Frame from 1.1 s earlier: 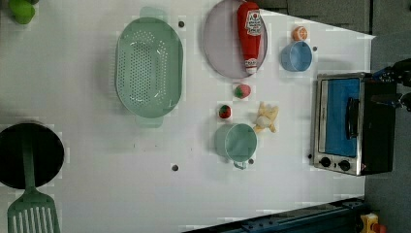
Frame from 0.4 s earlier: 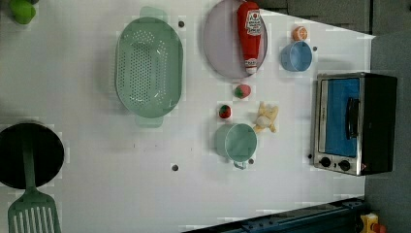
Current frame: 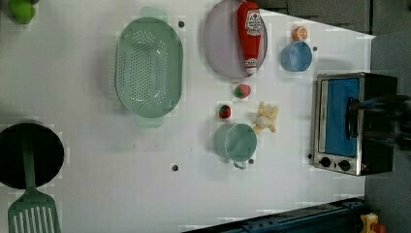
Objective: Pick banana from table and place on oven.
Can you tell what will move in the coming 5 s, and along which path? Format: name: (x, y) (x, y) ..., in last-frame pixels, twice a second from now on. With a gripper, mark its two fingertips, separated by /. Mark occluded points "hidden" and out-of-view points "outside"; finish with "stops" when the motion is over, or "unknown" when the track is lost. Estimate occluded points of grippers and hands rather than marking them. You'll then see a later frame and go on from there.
peeled toy banana: (266, 118) (266, 118) (266, 118) (265, 120) (276, 123) (292, 126) (346, 131) (407, 135) (401, 125) (391, 128) (383, 127)
black robot gripper: (350, 107)/(362, 134) (288, 114)/(303, 136) (266, 113)/(280, 133) (258, 117)/(269, 131) (267, 121)/(276, 132) (283, 126)/(292, 135) outside outside (393, 122)/(404, 133) (384, 126)/(395, 137) (395, 114)/(404, 131)

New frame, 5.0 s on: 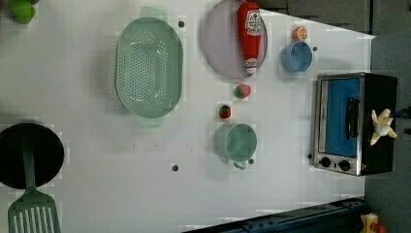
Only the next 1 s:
black robot gripper: (395, 114)/(404, 131) outside (399, 94)/(409, 115)

